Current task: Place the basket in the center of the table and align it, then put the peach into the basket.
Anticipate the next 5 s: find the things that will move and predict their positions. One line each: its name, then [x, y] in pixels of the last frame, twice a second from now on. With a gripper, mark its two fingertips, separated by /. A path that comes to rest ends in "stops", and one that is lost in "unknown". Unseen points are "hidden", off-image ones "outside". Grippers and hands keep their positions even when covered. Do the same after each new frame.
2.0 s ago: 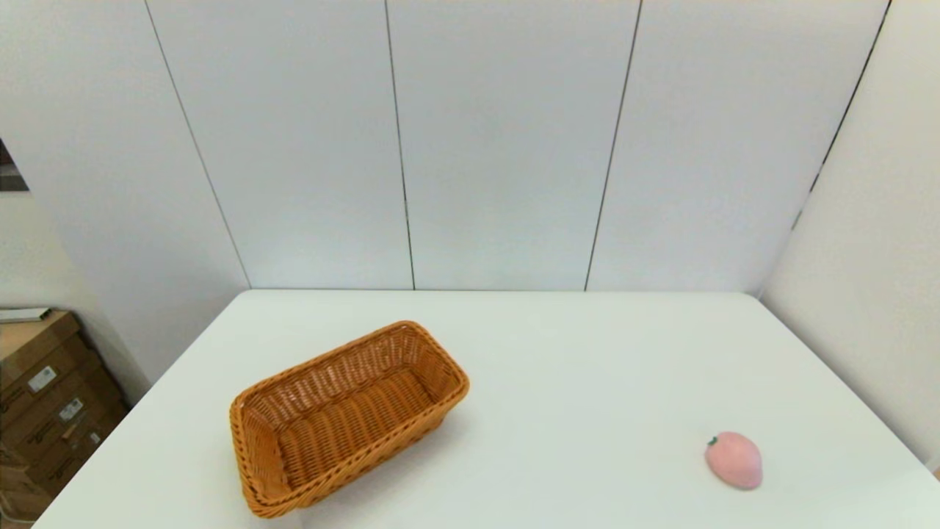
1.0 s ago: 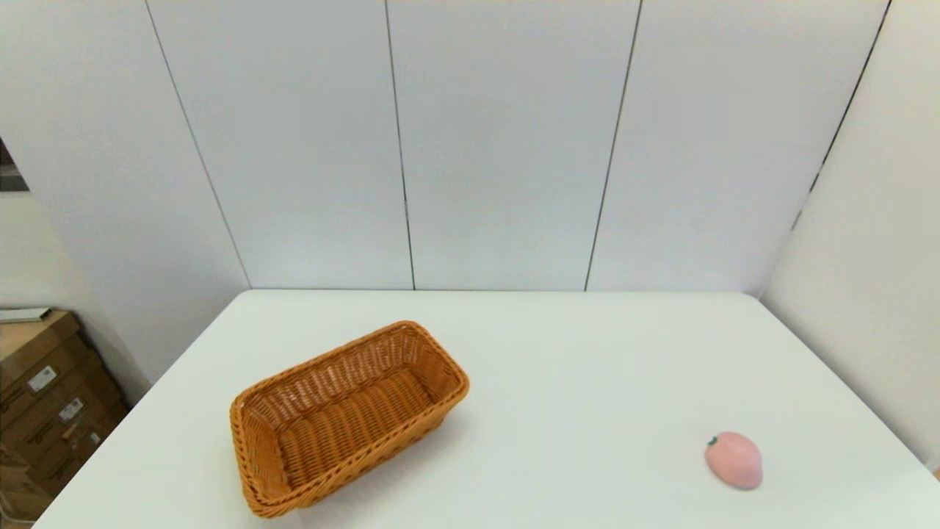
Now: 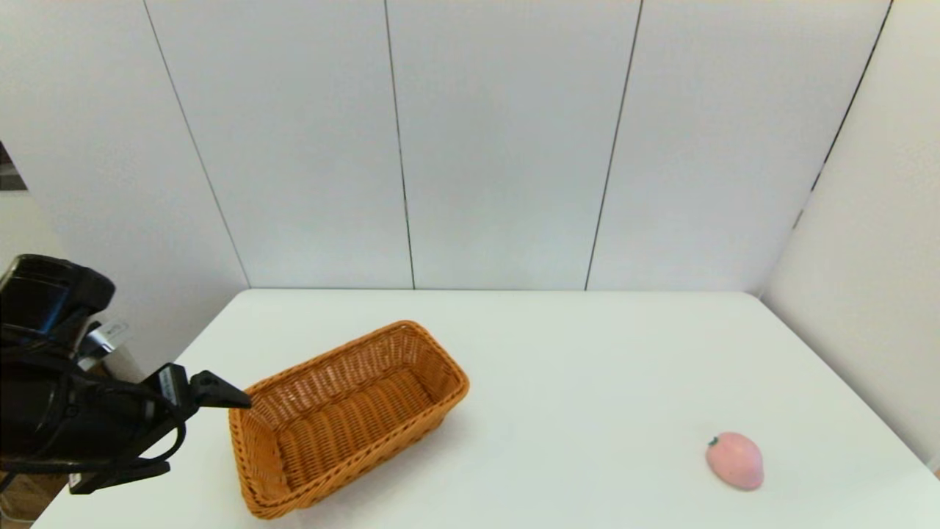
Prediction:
brown wicker basket: [348, 419] [348, 419] [348, 419] [349, 418] [359, 412] [364, 406] [411, 384] [474, 396] [513, 428] [512, 448] [511, 451]
left gripper: [251, 403]/[169, 467] [276, 408]/[201, 471] [302, 414]/[234, 474] [312, 422]/[246, 476] [293, 441]/[265, 458] [289, 436]/[271, 443] [329, 404]/[308, 410] [383, 404]/[365, 409] [417, 425]/[401, 429] [416, 444]/[399, 447] [416, 445]/[399, 448]

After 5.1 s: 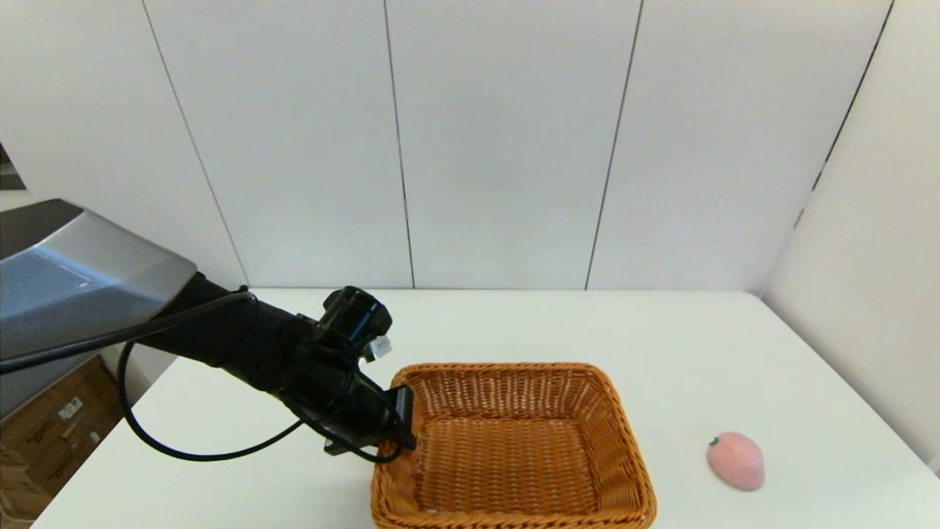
left gripper: [416, 445]/[399, 448] [416, 447]/[399, 450] [422, 445]/[393, 453] [422, 418]/[370, 434] [389, 348]/[329, 370] [218, 326]/[144, 363] [84, 364]/[0, 411] outside outside outside outside

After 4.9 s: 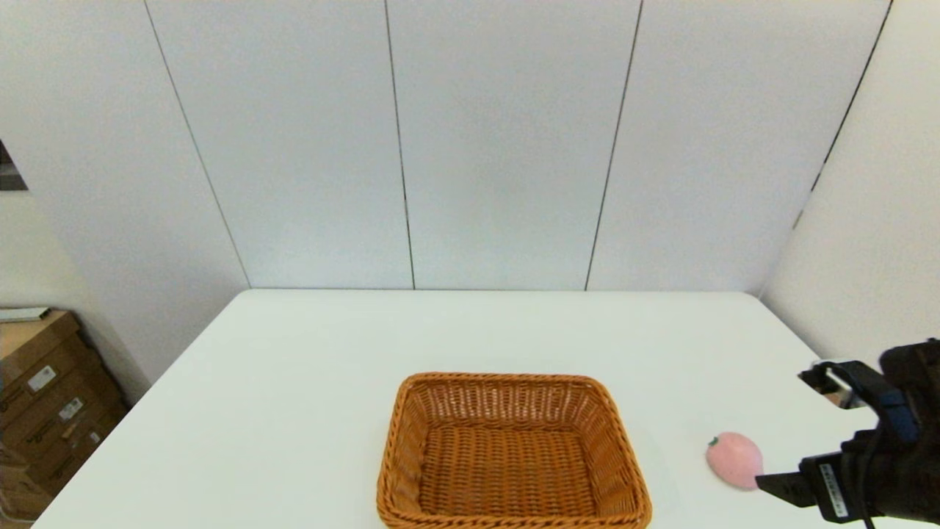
pink peach: [734, 460] [734, 460] [734, 460] [732, 452] [686, 388] [595, 371] [527, 421] [521, 476] [524, 488] stops
right gripper: [755, 479]/[820, 453] [705, 463]/[762, 438] [712, 464]/[762, 441] [724, 452]/[757, 435] [686, 389]/[713, 385] [598, 374]/[629, 368] [522, 420]/[547, 399] [533, 386]/[574, 360] [675, 328]/[747, 303] outside outside

